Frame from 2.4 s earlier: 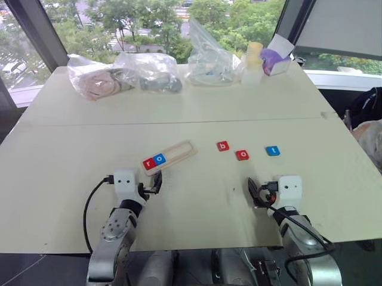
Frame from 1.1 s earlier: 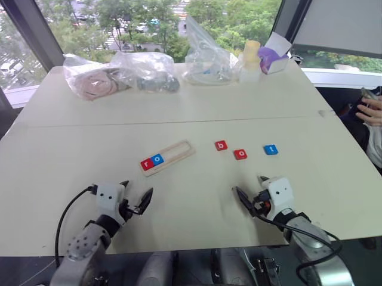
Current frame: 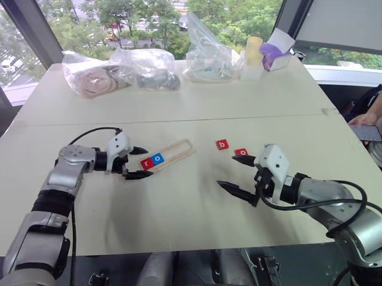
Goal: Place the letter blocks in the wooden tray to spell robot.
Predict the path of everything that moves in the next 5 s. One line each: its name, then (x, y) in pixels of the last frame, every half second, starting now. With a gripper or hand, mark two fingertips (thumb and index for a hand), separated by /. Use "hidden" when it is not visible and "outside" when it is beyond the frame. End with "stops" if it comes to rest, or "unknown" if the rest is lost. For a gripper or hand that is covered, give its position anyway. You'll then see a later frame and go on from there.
wooden tray: (168, 157) (168, 157) (171, 161) (190, 194) (192, 197) (188, 194) stops
red letter r block: (148, 164) (148, 164) (154, 164) (172, 191) (174, 194) (171, 189) stops
blue letter o block: (158, 159) (158, 159) (165, 161) (185, 191) (187, 194) (183, 191) stops
red letter b block: (222, 145) (222, 145) (222, 145) (222, 145) (222, 145) (219, 144) (214, 145) (225, 157) (254, 188) stops
smartphone: (365, 133) (367, 110) (364, 105) (364, 99) (363, 98) (360, 96) (356, 94) (356, 93) (356, 93) stops
left gripper: (149, 151)/(154, 173) (152, 152)/(159, 174) (153, 156)/(159, 176) (171, 182)/(171, 206) (171, 182)/(173, 209) (161, 178)/(167, 205) (155, 184)/(162, 212) (156, 184)/(163, 213) (162, 181)/(169, 210) (164, 179)/(169, 208) (161, 184)/(168, 213)
right gripper: (217, 181)/(232, 157) (217, 182)/(232, 158) (218, 183)/(233, 159) (220, 183)/(234, 158) (218, 176)/(233, 153) (210, 146)/(226, 133) (207, 146)/(217, 136) (218, 158)/(226, 149) (247, 189)/(255, 181) (241, 188)/(261, 170) (255, 199)/(254, 172)
human hand: (350, 123)/(360, 133) (361, 103)/(366, 119) (365, 90)/(360, 113) (364, 88)/(362, 107) (358, 92)/(361, 105) (353, 90)/(356, 103) (348, 86)/(352, 100) (348, 86)/(351, 98) (349, 86)/(350, 97) (353, 88)/(358, 99) (353, 88)/(356, 99)

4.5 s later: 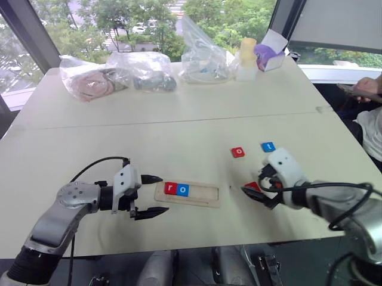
red letter b block: (252, 188) (252, 189) (236, 184) (213, 181) (199, 191) (197, 191) (196, 188) (196, 188) (194, 186) stops
right gripper: (241, 188)/(261, 170) (255, 199)/(254, 172) (238, 192)/(237, 173) (213, 188)/(213, 174) (198, 198)/(200, 184) (196, 199)/(198, 182) (196, 200)/(199, 173) (205, 191)/(211, 166) (199, 191)/(206, 166) (194, 190)/(201, 166) (205, 170)/(216, 147)
human hand: (353, 88)/(358, 99) (353, 88)/(356, 99) (351, 87)/(354, 99) (351, 88)/(355, 100) stops

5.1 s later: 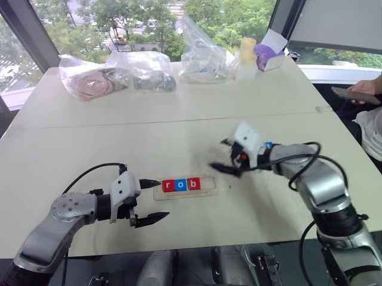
red letter o block: hidden (237, 152) (238, 155) (245, 184) (245, 184) (244, 184) (232, 182) (214, 180) (207, 182) stops
left gripper: (162, 183)/(170, 212) (165, 181)/(174, 210) (165, 182)/(174, 210) (166, 182)/(175, 212) stops
right gripper: (208, 164)/(220, 142) (221, 155)/(238, 141) (229, 155)/(239, 148) (236, 181)/(248, 177) (244, 193)/(250, 173) (246, 196)/(247, 175) (232, 189)/(232, 175) (214, 186)/(214, 173) (207, 189)/(207, 176) (207, 187)/(205, 160) (215, 180)/(217, 154)

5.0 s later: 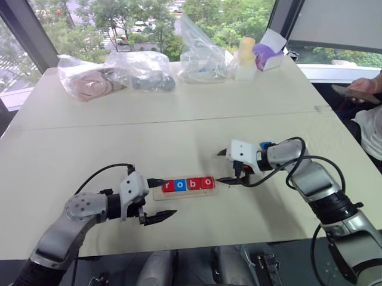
red letter b block: (193, 184) (190, 184) (187, 184) stops
red letter o block: (207, 182) (203, 183) (199, 183) stops
blue letter t block: (267, 147) (267, 147) (267, 147) (267, 147) (267, 147) (268, 147) (266, 153) (240, 181) (241, 182) (242, 182) (238, 181)
right gripper: (215, 180)/(217, 154) (210, 182)/(211, 157) (205, 185)/(206, 159) (203, 182)/(205, 157) (249, 145)/(268, 130) (254, 147)/(275, 139) (258, 153)/(269, 148) (233, 181)/(244, 175) (233, 185)/(243, 170) (238, 191)/(240, 168) (237, 188)/(237, 172)

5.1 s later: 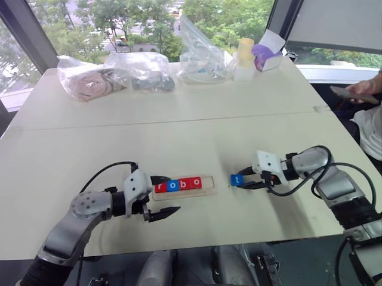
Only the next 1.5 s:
blue letter t block: (237, 180) (212, 181) (209, 182) (208, 182)
right gripper: (236, 187)/(236, 174) (213, 187)/(212, 174) (209, 189)/(209, 176) (210, 188)/(209, 167)

